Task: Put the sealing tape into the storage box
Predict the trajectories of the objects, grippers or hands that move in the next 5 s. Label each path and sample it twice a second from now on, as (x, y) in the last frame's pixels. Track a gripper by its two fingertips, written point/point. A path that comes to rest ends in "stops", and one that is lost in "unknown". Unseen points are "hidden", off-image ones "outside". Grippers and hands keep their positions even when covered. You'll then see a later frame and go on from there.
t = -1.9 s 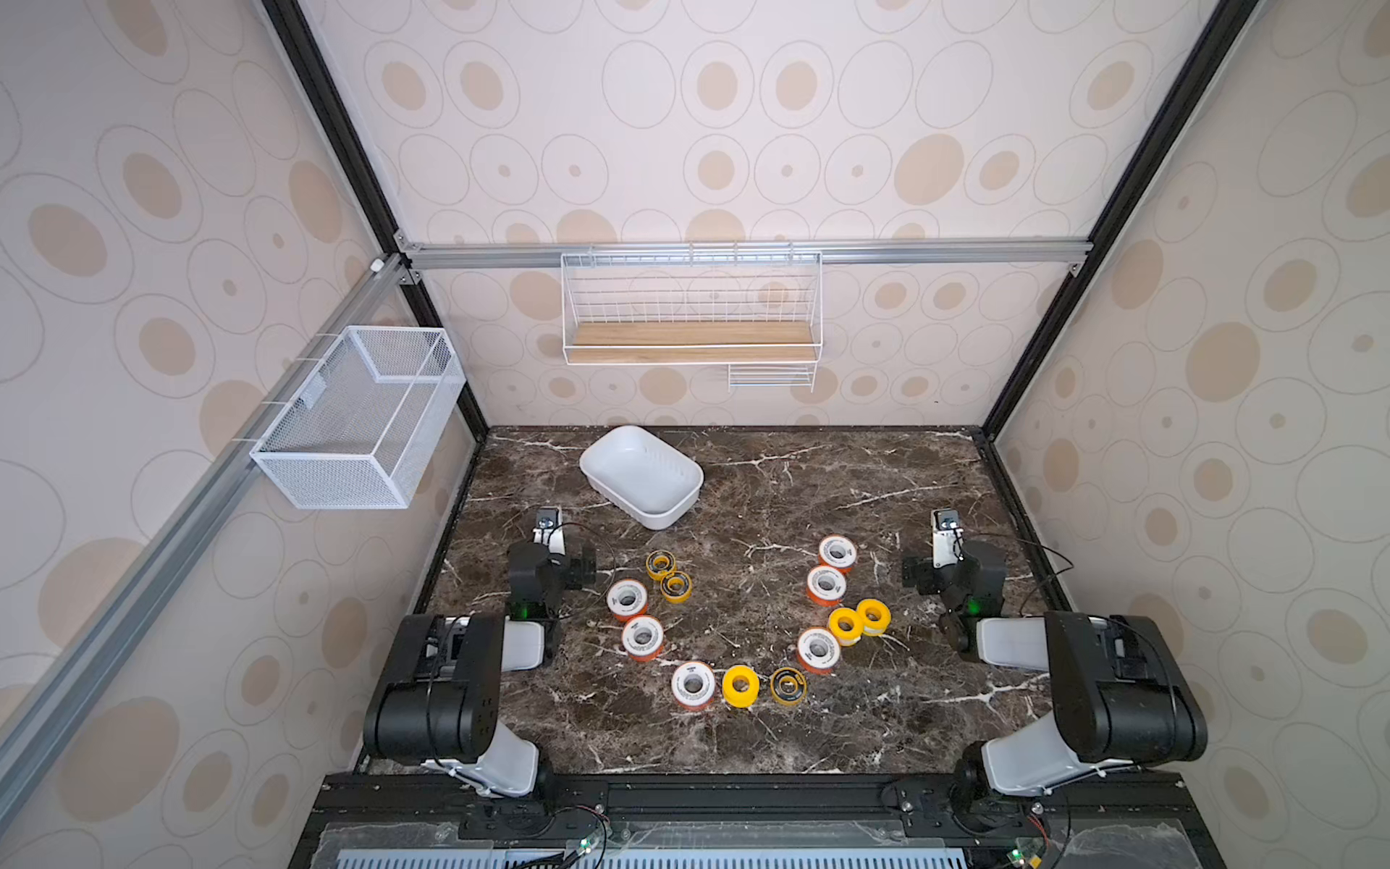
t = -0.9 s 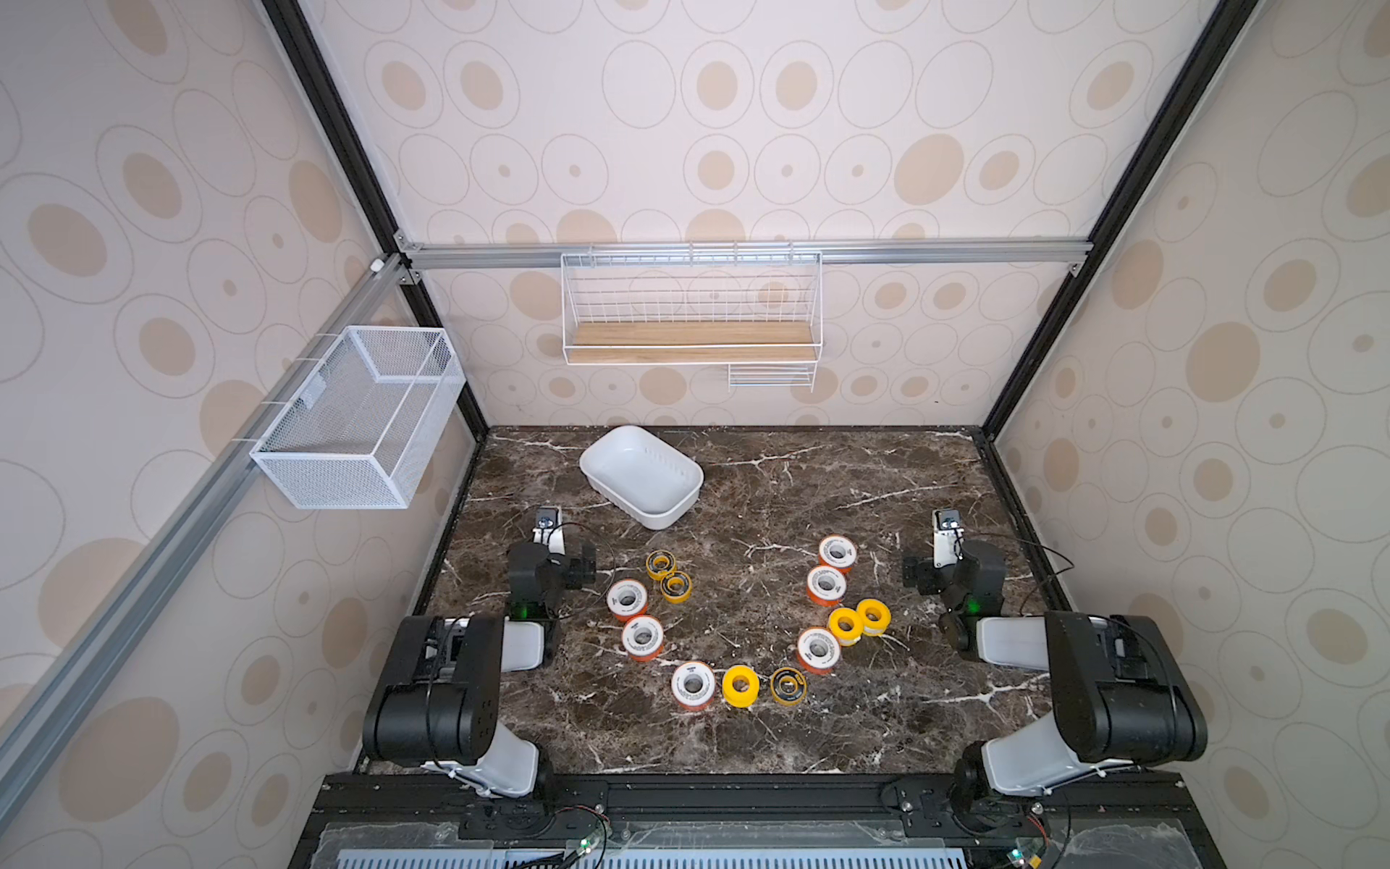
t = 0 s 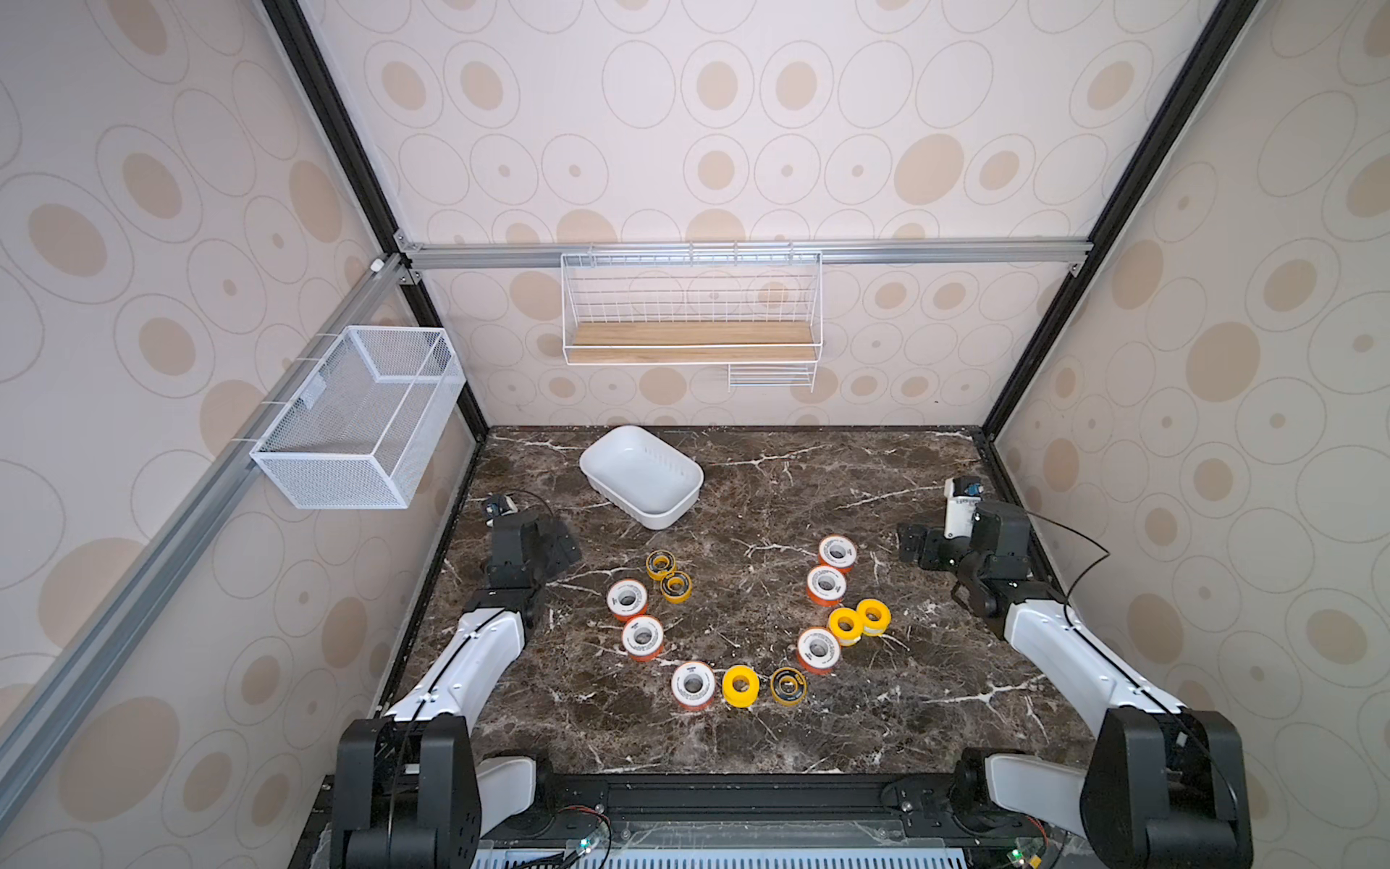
white storage box: (641, 476) (641, 476) (656, 476) (671, 476) (704, 483) (741, 519) (735, 557) (741, 569) stops
robot's left gripper: (514, 557)/(563, 532) (587, 534)/(611, 517) (611, 514)/(630, 502) (633, 508)/(641, 503) (676, 502)/(678, 500) (700, 535)/(703, 534) (693, 574)/(696, 574) (700, 585)/(703, 584) (683, 584)/(709, 581) (624, 568)/(655, 566) (578, 577)/(617, 578)
robot's right gripper: (899, 524)/(949, 533) (848, 553)/(894, 553) (848, 554)/(894, 554) (846, 558)/(891, 559) (844, 561)/(889, 562) (843, 562)/(888, 563) (842, 565)/(887, 566) (841, 565)/(886, 566) (838, 565)/(883, 566) (831, 561)/(873, 560) (815, 560)/(844, 557)

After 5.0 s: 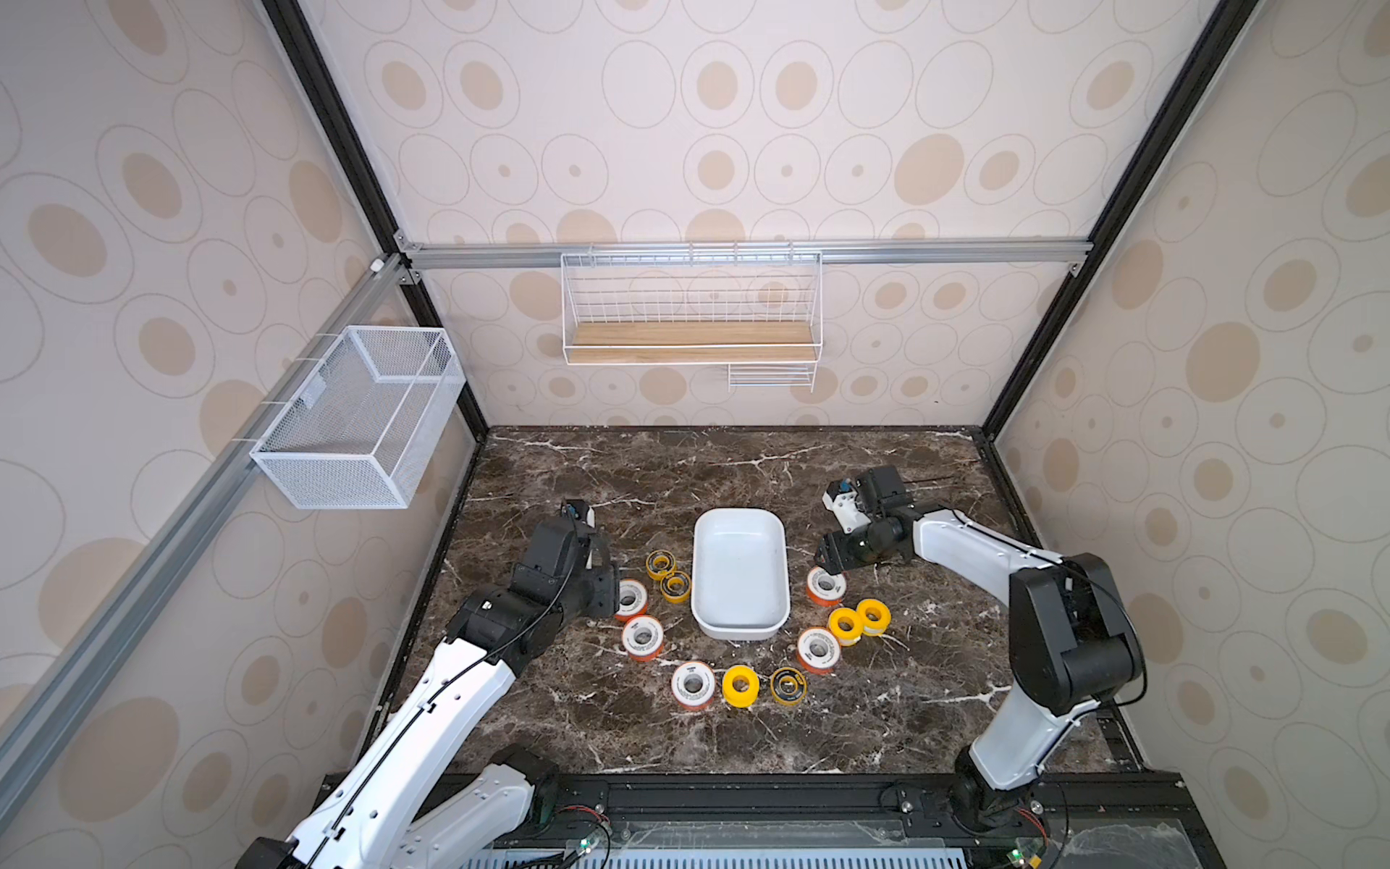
orange and white tape roll: (836, 554) (836, 554) (836, 554) (835, 553) (819, 543) (794, 527) (760, 530) (757, 540) stops
robot's right gripper: (815, 560)/(844, 557) (811, 558)/(835, 553) (813, 561)/(833, 556) (815, 562)/(831, 559) (820, 547)/(832, 546) (796, 524)/(807, 524) (743, 532)/(753, 528) (741, 550)/(752, 544) (746, 554)/(757, 547) (742, 556)/(764, 545) (795, 544)/(819, 534)

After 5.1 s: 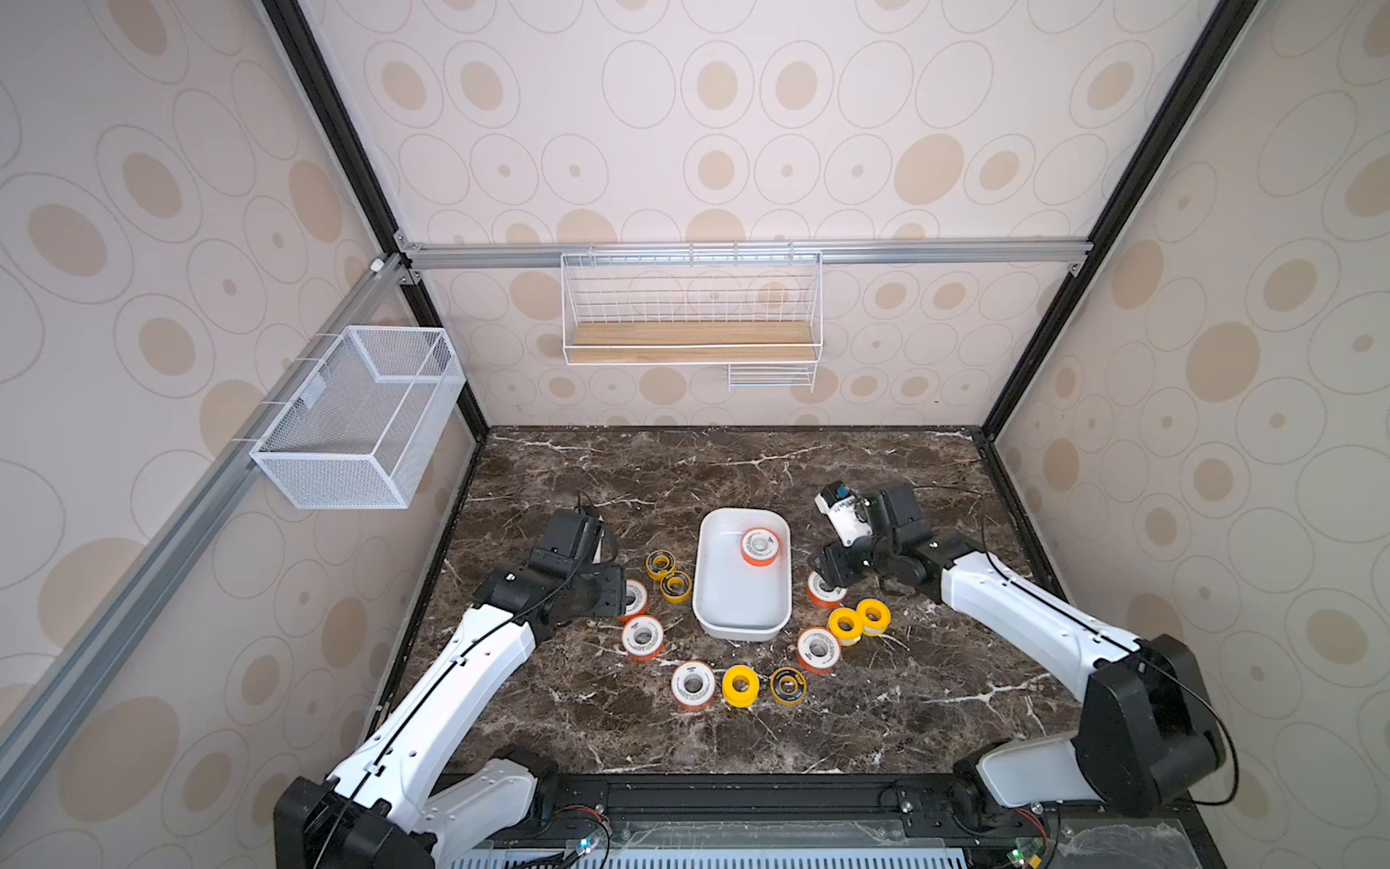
orange and white tape roll: (643, 637) (643, 637) (643, 637) (643, 637) (637, 641) (631, 628) (652, 593) (693, 576) (726, 575) (739, 579) (747, 582)
robot's left gripper: (585, 590)/(624, 590) (602, 626)/(631, 621) (609, 640)/(636, 635) (622, 642)/(645, 640) (618, 644)/(636, 643) (615, 635)/(629, 634) (635, 594)/(649, 593) (677, 576)/(690, 576) (713, 574)/(725, 576) (728, 581)/(740, 583) (734, 582)/(746, 584)
robot's right gripper: (808, 560)/(832, 552) (831, 570)/(858, 564) (834, 568)/(861, 562) (833, 571)/(861, 565) (830, 574)/(859, 568) (811, 579)/(836, 573) (787, 577)/(803, 573) stops

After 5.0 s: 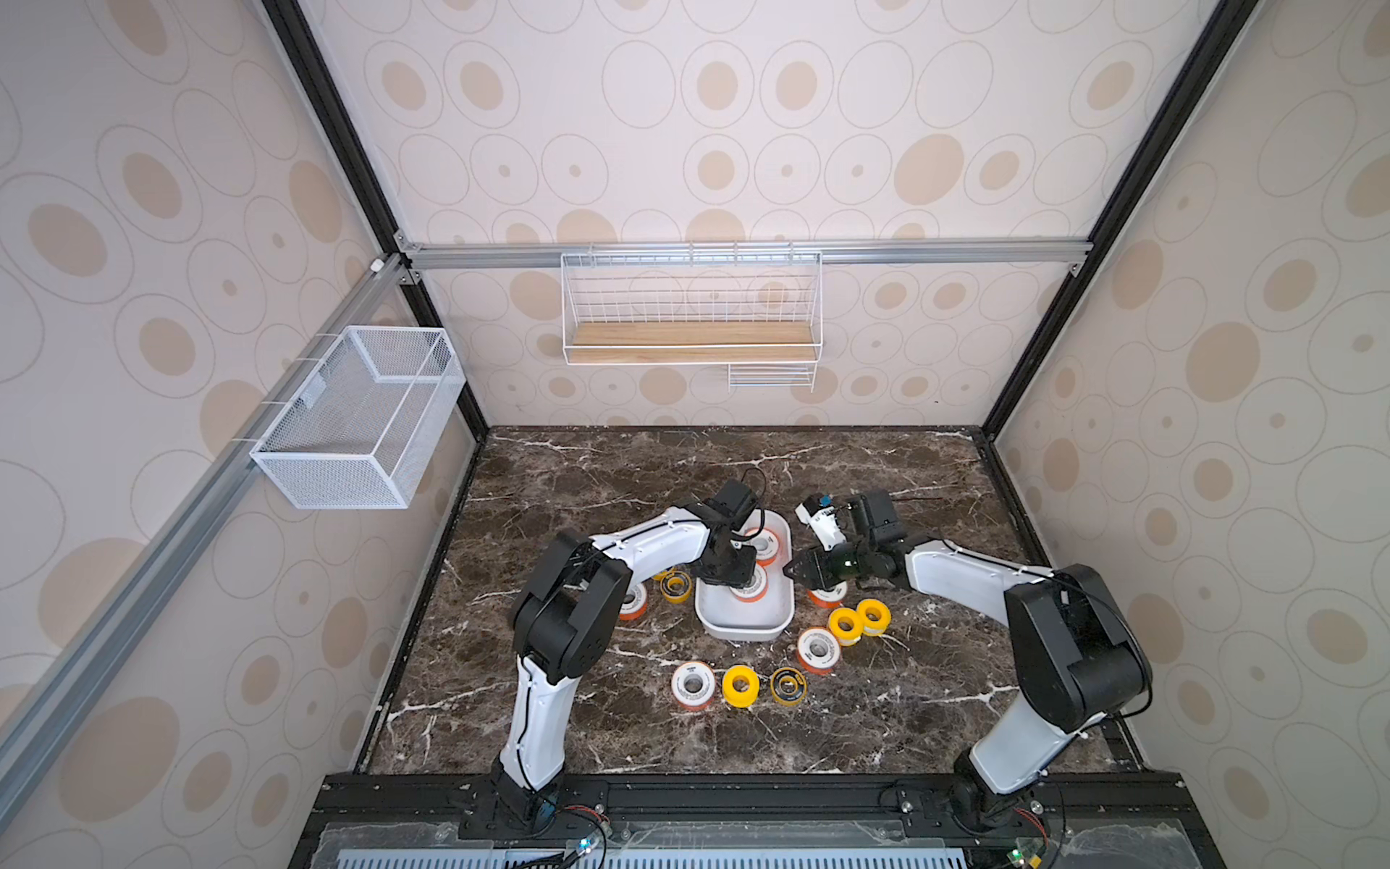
orange and white tape roll: (825, 587) (825, 587) (825, 587) (825, 587) (825, 587) (825, 587) hidden hidden hidden (825, 575) (789, 574)
robot's left gripper: (734, 582)/(746, 584) (739, 580)/(754, 582) (745, 575)/(762, 577) (725, 545)/(752, 549) (628, 547)/(657, 547) (589, 566)/(620, 563) (587, 566)/(619, 563) (586, 565)/(618, 563) (594, 568)/(626, 566) (652, 576)/(678, 572) (684, 584)/(706, 581)
robot's right gripper: (785, 571)/(800, 568) (785, 571)/(800, 568) (785, 571)/(801, 568) (808, 566)/(828, 561) (817, 575)/(838, 570) (810, 590)/(831, 583) (805, 594)/(823, 586) (806, 596)/(820, 590) (808, 594)/(818, 589) (814, 571)/(825, 568) (774, 571)/(783, 566)

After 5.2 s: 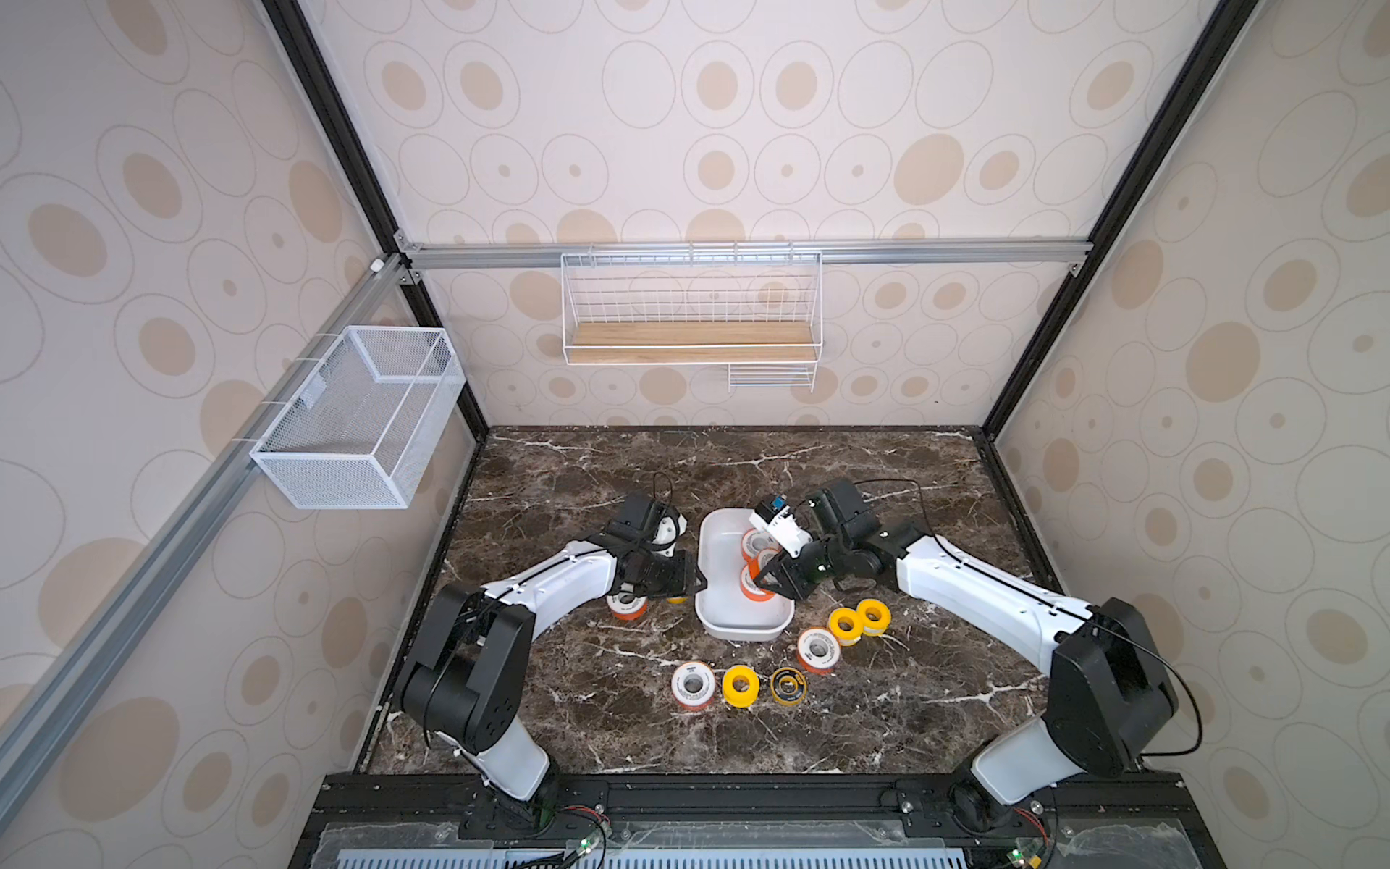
orange and white tape roll: (775, 574) (759, 595) (758, 606) stops
robot's left gripper: (689, 588)/(707, 586) (695, 589)/(706, 587) (698, 589)/(708, 587) (698, 590)/(708, 589) (698, 591)/(709, 589) (698, 592)/(709, 590) (698, 592)/(709, 590) (698, 592)/(709, 590) (694, 588)/(713, 585) (655, 565)/(684, 563) (635, 563)/(669, 564)
robot's right gripper: (757, 582)/(766, 576) (743, 610)/(751, 604) (747, 623)/(755, 616) (752, 626)/(763, 616) (749, 625)/(761, 613) (725, 620)/(731, 614) (728, 619)/(735, 614) (741, 618)/(748, 612) (744, 614)/(757, 602) (783, 582)/(802, 572) (806, 575)/(826, 568)

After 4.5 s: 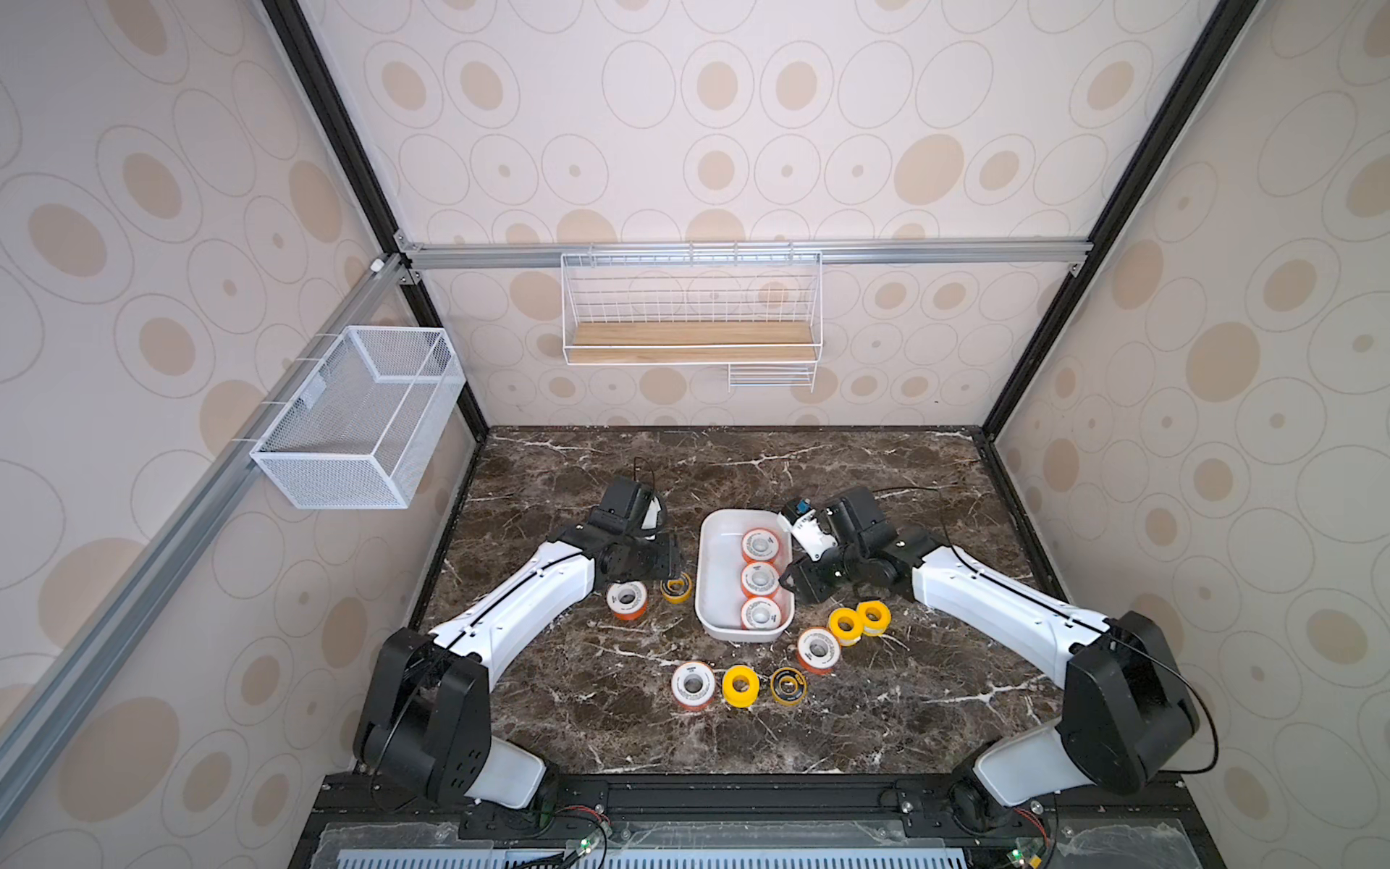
yellow and black tape roll: hidden hidden (660, 565) (660, 565) (660, 565) (659, 563) (658, 553) (679, 530) (710, 530) (717, 537) (721, 538)
robot's left gripper: (658, 565)/(687, 564) (635, 564)/(669, 564) (635, 558)/(677, 561) (647, 559)/(686, 562) (649, 563)/(683, 566) (649, 565)/(677, 568) (645, 550)/(672, 553) (671, 524)/(700, 528) (705, 525)/(731, 533) (710, 533)/(736, 544) (713, 531)/(738, 543)
robot's right gripper: (780, 583)/(799, 573) (805, 575)/(825, 568) (811, 574)/(832, 567) (812, 574)/(833, 567) (811, 576)/(832, 569) (810, 577)/(831, 570) (798, 582)/(816, 575) (787, 560)/(804, 558) stops

